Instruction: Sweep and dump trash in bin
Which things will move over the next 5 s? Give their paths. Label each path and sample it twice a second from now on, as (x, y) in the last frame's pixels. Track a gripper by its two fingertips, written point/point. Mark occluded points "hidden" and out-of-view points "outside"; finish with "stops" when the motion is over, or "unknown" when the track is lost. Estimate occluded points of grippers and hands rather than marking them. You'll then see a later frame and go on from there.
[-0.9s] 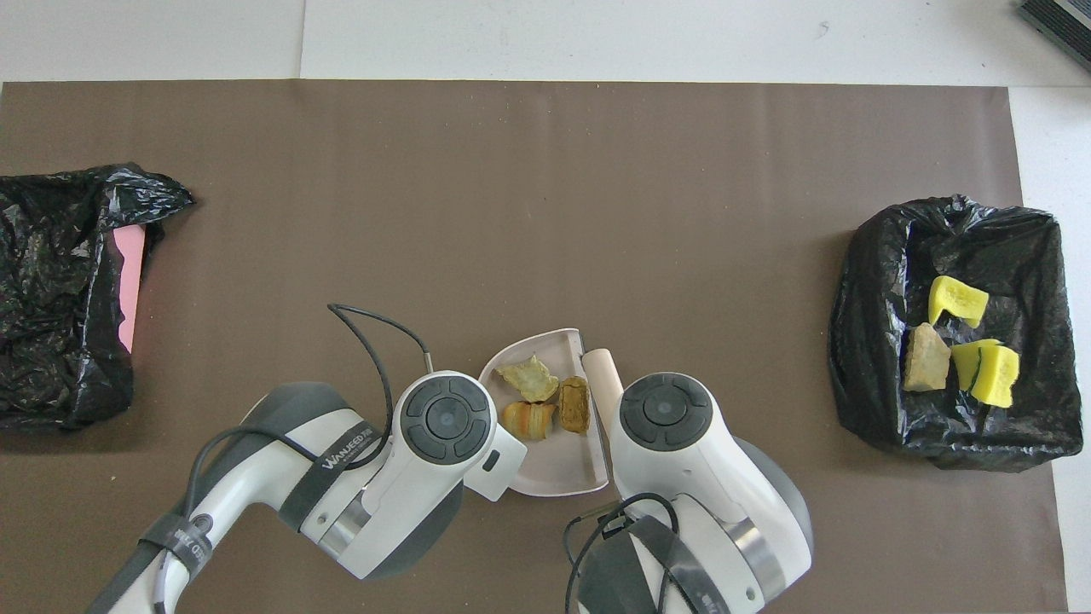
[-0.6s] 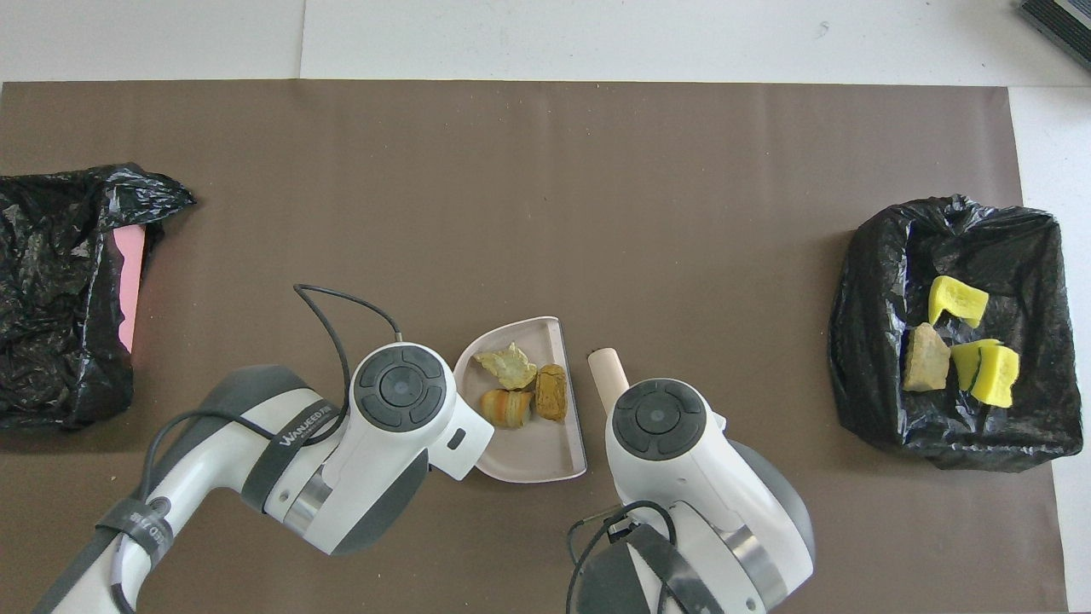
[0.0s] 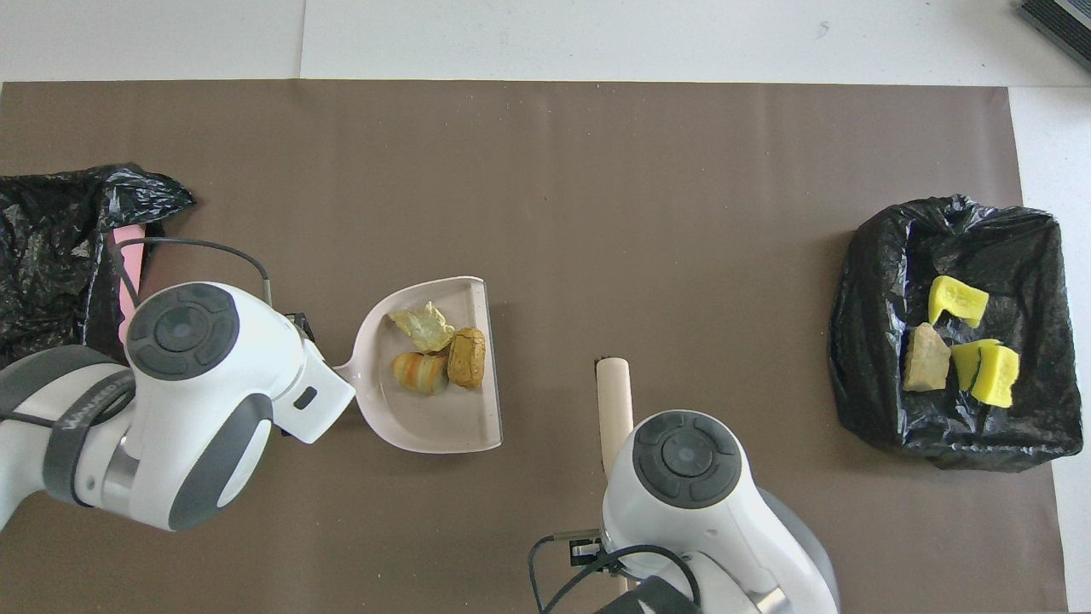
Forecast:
beige dustpan: (419, 367) (261, 345) (52, 313) hidden hidden hidden (0, 297) (72, 270) (237, 233) (407, 220) (517, 216)
beige hand brush: (620, 479) (572, 506) stops
pale yellow food scrap: (421, 326) (267, 299) (29, 270) hidden hidden hidden hidden hidden hidden hidden hidden
striped orange bread piece: (419, 372) (262, 350) (35, 326) hidden hidden (12, 304) hidden hidden hidden hidden (12, 304)
golden brown nugget: (467, 358) (312, 336) (78, 301) hidden (3, 367) (3, 367) hidden hidden (3, 367) hidden (3, 367)
robot's left gripper: (318, 390)/(317, 367) (132, 366)/(132, 341) outside outside outside outside outside outside (166, 314)/(145, 297) (378, 316)/(354, 309) (513, 301)/(490, 300)
robot's right gripper: (641, 565)/(620, 566) (582, 589)/(562, 589) (584, 592)/(565, 592) (582, 588)/(560, 588) (593, 566)/(528, 566) (645, 439)/(575, 434) (726, 368)/(647, 365) (864, 317)/(770, 314) (1042, 281)/(939, 276) outside/(1019, 284) outside/(996, 287)

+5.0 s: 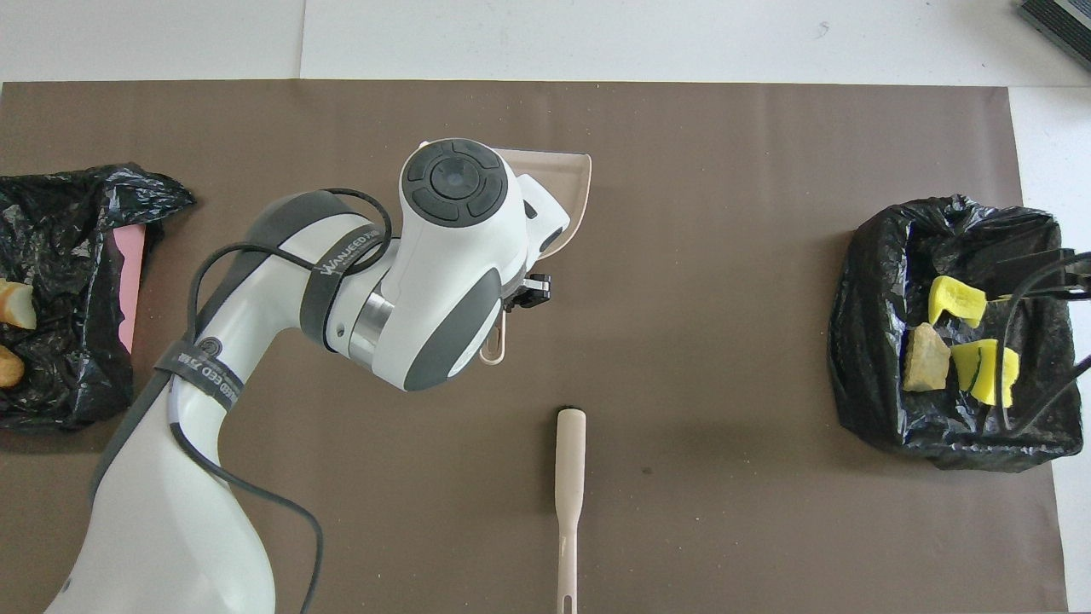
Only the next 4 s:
beige dustpan: (515, 215) (555, 230) (562, 240) (560, 249) stops
robot's left gripper: (510, 302)/(487, 300) (562, 312)/(540, 310) (569, 317)/(548, 316) (566, 321)/(538, 319) (538, 293)/(469, 294) (362, 277)/(281, 274) (119, 301)/(20, 292) (72, 312)/outside (61, 317)/outside
robot's right gripper: outside/(996, 287) outside/(998, 287) outside/(1018, 305) outside/(1017, 306) outside/(989, 308) (1084, 307)/(981, 309) stops

